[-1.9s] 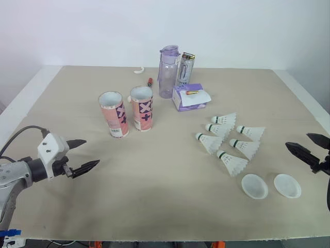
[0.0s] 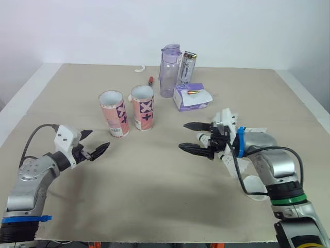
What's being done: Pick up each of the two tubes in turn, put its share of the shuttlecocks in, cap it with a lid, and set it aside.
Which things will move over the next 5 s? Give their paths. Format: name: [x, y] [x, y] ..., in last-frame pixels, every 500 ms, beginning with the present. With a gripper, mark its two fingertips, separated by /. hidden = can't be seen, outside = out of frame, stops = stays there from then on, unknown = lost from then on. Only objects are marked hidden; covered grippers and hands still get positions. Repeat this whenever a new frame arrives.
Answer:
pink shuttlecock tube: [114, 114] [114, 114] [113, 112] [113, 110] [113, 110] [112, 111] [119, 120] [143, 136] [162, 149] [168, 152] [169, 152]
left gripper: [93, 130]/[110, 143] [101, 128]/[117, 137] [106, 122]/[122, 131] [111, 117]/[128, 125] [114, 116]/[129, 123] [114, 117]/[127, 124] [118, 126]/[129, 135] [138, 143]/[143, 154] [153, 155]/[154, 168] [156, 157]/[158, 169] [157, 157]/[159, 170]
right gripper: [183, 125]/[178, 146] [173, 123]/[168, 145] [173, 123]/[168, 144] [174, 122]/[169, 144] [175, 123]/[169, 145] [175, 124]/[169, 146] [177, 131]/[171, 154] [183, 144]/[178, 171] [194, 149]/[187, 176] [227, 157]/[214, 175] [244, 168]/[229, 180]

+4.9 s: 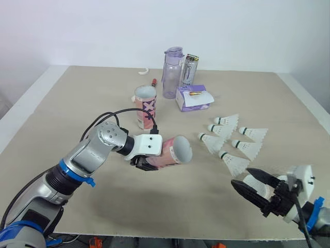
white shuttlecock: [235, 163] [235, 163] [235, 163] [229, 166] [227, 166] [224, 166] [225, 167] [230, 166] [234, 165] [237, 162] [239, 160]
right gripper: [246, 168]/[231, 181] [235, 167]/[220, 176] [240, 171]/[224, 178] [243, 168]/[226, 175] [243, 170]/[228, 177] [233, 173]/[218, 180] [226, 170]/[210, 176] [231, 167]/[214, 172] [236, 165]/[216, 166] [237, 164]/[222, 163] [235, 163]/[229, 162]

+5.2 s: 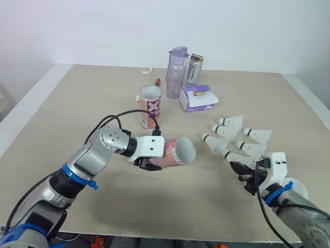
pink shuttlecock tube: [173, 153] [173, 149] [174, 146] [174, 146] [172, 147] stops
white shuttlecock: [240, 160] [233, 117] [199, 133] hidden hidden hidden hidden hidden hidden hidden hidden
white shuttlecock: [215, 144] [215, 144] [218, 145] [218, 145] [214, 144] [214, 144] [214, 143] [216, 138] [213, 131] [201, 132] [187, 137]
right gripper: [234, 162]/[230, 162] [231, 126]/[227, 128] [202, 140]/[199, 144] [197, 123]/[194, 150] [230, 148]/[209, 151] [221, 147]/[202, 150] [216, 145]/[199, 145] [210, 138]/[204, 138] [208, 133]/[204, 135] [201, 137]/[196, 140] [200, 129]/[193, 145]

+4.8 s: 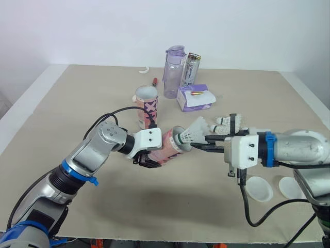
white shuttlecock: [193, 133] [178, 144] [177, 144] [177, 144] [177, 144] [177, 145] [177, 144] hidden hidden hidden hidden
white shuttlecock: hidden [252, 151] [252, 151] [252, 151] [251, 150] [249, 145] [237, 124] [209, 125] [185, 139] [180, 143] [180, 143]
right gripper: [196, 138]/[190, 144] [206, 114]/[196, 147] [270, 138]/[249, 147] [263, 153]/[245, 158] [254, 152]/[243, 154] [245, 148]/[240, 148] [235, 130]/[230, 132] [210, 132]/[206, 136] [190, 135]/[192, 148] [200, 112]/[197, 138] [188, 122]/[186, 137]

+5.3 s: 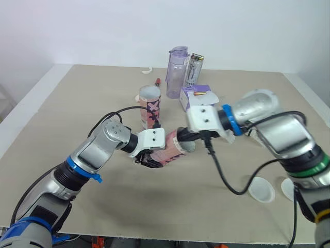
pink shuttlecock tube: [173, 147] [169, 146] [172, 144] [177, 147] [183, 157] [184, 162] [184, 163] [184, 164] [185, 165] [187, 164] [189, 164]
white shuttlecock: [180, 144] hidden hidden [180, 141] [184, 150] [186, 156] [185, 157] [185, 157] [186, 158] hidden hidden
round white plastic lid: [262, 191] [258, 188] [261, 189] [263, 190] [263, 190] [262, 189] [258, 188] [255, 186] [235, 160] [213, 146] [196, 150]
left gripper: [161, 154]/[163, 166] [159, 152]/[161, 165] [166, 152]/[169, 164] [176, 155]/[180, 167] [187, 163]/[191, 176] [189, 167]/[192, 181] stops
right gripper: [176, 134]/[176, 138] [167, 142]/[168, 145] [198, 130]/[197, 133] [224, 134]/[223, 137] [248, 157]/[246, 168] [264, 166]/[259, 186] [259, 169]/[256, 182] [254, 171]/[252, 177] [231, 144]/[231, 148] [205, 130]/[207, 134] [187, 136]/[188, 140]

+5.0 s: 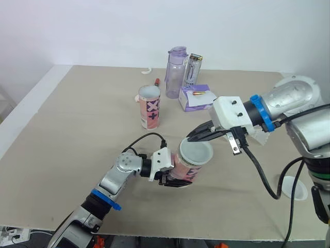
pink shuttlecock tube: [189, 164] [189, 164] [189, 163] [188, 163] [187, 162] [186, 162] [187, 162] [181, 156] [179, 154] [176, 152] [173, 150]
round white plastic lid: [196, 150] [194, 150] [194, 149] [193, 150] [192, 151] [191, 150] [192, 150] [184, 144] [181, 142] [178, 140] [174, 139]
left gripper: [190, 168]/[192, 183] [190, 168]/[193, 182] [190, 168]/[192, 182] [190, 168]/[192, 182] [189, 167]/[191, 182] [188, 167]/[190, 181] [189, 167]/[191, 181] [179, 155]/[184, 179] [173, 152]/[176, 178] [163, 152]/[166, 177] [157, 153]/[162, 178]
right gripper: [187, 136]/[188, 140] [184, 136]/[185, 141] [183, 134]/[186, 142] [184, 141]/[186, 147] [184, 148]/[186, 152] [183, 146]/[184, 150] [208, 127]/[208, 130] [212, 147]/[210, 159] [195, 153]/[190, 174] [180, 153]/[172, 175] [169, 153]/[160, 171]

